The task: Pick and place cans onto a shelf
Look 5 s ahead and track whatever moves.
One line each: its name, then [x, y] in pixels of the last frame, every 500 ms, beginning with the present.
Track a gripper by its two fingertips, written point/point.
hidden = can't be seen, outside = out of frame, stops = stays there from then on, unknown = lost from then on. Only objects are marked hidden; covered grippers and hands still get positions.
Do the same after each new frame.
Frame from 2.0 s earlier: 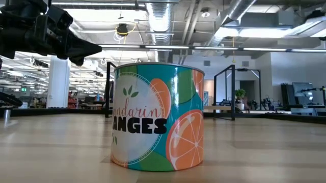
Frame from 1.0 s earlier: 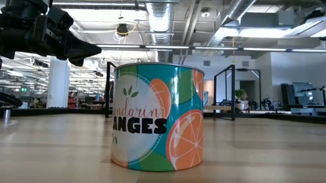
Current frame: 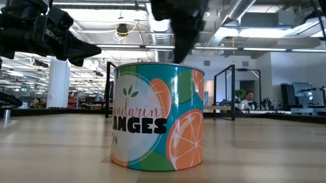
robot's left gripper: [101, 50]/[101, 50] [101, 51]/[101, 51] [101, 51]/[101, 51] [101, 51]/[101, 51] [101, 51]/[101, 51] [101, 52]/[101, 52] [99, 53]/[99, 53] [101, 49]/[101, 49] [124, 49]/[124, 49] [138, 66]/[137, 65] [145, 83]/[142, 85]
robot's right gripper: [183, 65]/[183, 65] [151, 82]/[151, 82] [152, 77]/[152, 77] [157, 75]/[157, 75] [158, 79]/[158, 79] [149, 73]/[150, 73] [157, 71]/[157, 71] [165, 55]/[165, 55] [187, 49]/[187, 49] [198, 52]/[198, 52] [198, 50]/[198, 50]

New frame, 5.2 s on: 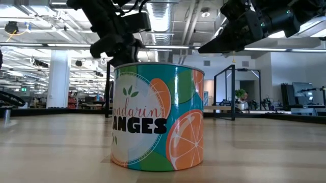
robot's left gripper: [142, 82]/[142, 82] [143, 58]/[143, 58] [142, 73]/[142, 73] [144, 76]/[144, 76] [144, 76]/[146, 76] [145, 65]/[147, 65] [154, 60]/[155, 60] [141, 55]/[141, 55] [120, 27]/[120, 27] [116, 31]/[91, 26] [148, 68]/[121, 70]
robot's right gripper: [199, 51]/[198, 51] [199, 52]/[199, 52] [199, 52]/[199, 52] [199, 53]/[199, 54] [199, 53]/[199, 53] [199, 53]/[199, 53] [198, 53]/[198, 53] [197, 50]/[197, 50] [196, 42]/[196, 42] [201, 38]/[201, 39] [198, 40]/[198, 40]

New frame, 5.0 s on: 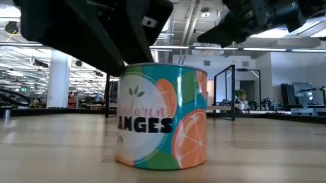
mandarin oranges can: [161, 116] [169, 86] [178, 85] [176, 97] [173, 106] [171, 110] stops
robot's left gripper: [148, 68]/[121, 70] [135, 78]/[135, 78] [179, 68]/[179, 68] [177, 83]/[177, 83] [177, 93]/[178, 93] [175, 87]/[175, 86] [174, 77]/[174, 76] [177, 46]/[177, 44] [128, 15]/[127, 14] [90, 28]/[90, 28] [85, 31]/[85, 31]
robot's right gripper: [198, 40]/[198, 40] [198, 40]/[197, 40] [198, 38]/[198, 39] [197, 37]/[197, 37] [197, 36]/[197, 37] [198, 35]/[198, 36] [199, 36]/[198, 36] [200, 33]/[199, 34] [197, 26]/[196, 28] [191, 20]/[191, 21] [175, 68]/[173, 67]

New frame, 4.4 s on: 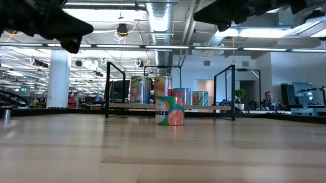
mandarin oranges can: [170, 111] [170, 111] [171, 111] [185, 96] [202, 84] [203, 97] stops
robot's left gripper: [94, 27]/[94, 27] [86, 32]/[86, 32] [86, 31]/[86, 31] [86, 32]/[86, 32] [86, 32]/[86, 32] [86, 32]/[86, 32] [87, 33]/[87, 33] [90, 37]/[90, 37] [86, 34]/[85, 34] [84, 45]/[84, 45] [86, 48]/[86, 48]
robot's right gripper: [194, 17]/[194, 18] [177, 59]/[176, 59] [176, 100]/[173, 96] [184, 94]/[183, 93] [201, 75]/[201, 75] [199, 90]/[200, 90] [198, 90]/[199, 89] [192, 68]/[193, 67] [194, 50]/[194, 50] [217, 40]/[217, 40] [240, 47]/[240, 47]

